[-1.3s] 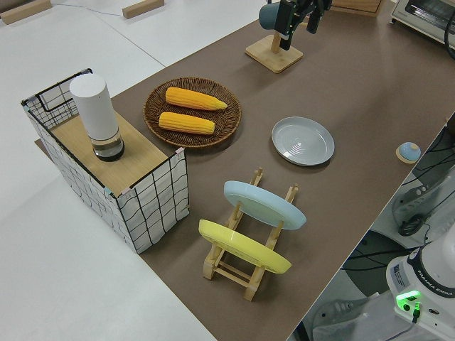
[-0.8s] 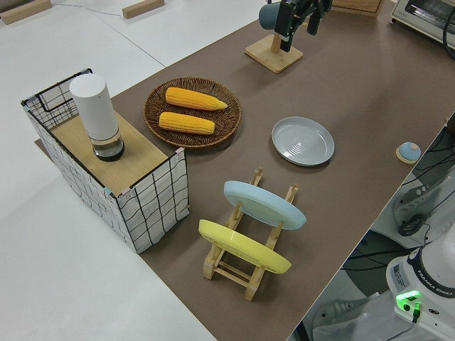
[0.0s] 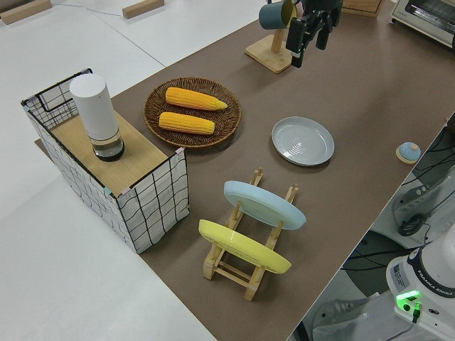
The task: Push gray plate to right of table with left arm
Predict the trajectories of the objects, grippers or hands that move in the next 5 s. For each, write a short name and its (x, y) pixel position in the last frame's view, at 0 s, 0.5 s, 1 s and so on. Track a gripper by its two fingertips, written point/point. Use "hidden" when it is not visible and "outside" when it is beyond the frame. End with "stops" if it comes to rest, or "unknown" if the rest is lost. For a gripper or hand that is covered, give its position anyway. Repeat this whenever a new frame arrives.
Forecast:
gray plate: (303, 141) (303, 141) (303, 141) (303, 141) (303, 141) (306, 138) (310, 134) (319, 125) (341, 103) (362, 81) (373, 70)
black robot gripper: (297, 67)/(320, 49) (292, 108)/(314, 89) (287, 150)/(308, 130) (286, 159)/(306, 139) (285, 168)/(304, 148) (290, 161)/(308, 143) (295, 155)/(311, 138) (307, 143)/(321, 128) (331, 120)/(344, 106) (355, 97)/(366, 84) (363, 87)/(374, 73)

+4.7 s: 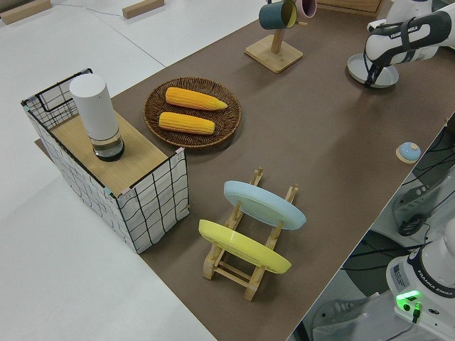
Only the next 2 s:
black robot gripper: (367, 87)/(377, 73) (360, 88)/(372, 74) (354, 89)/(367, 74) (333, 88)/(350, 72) (312, 87)/(332, 71)

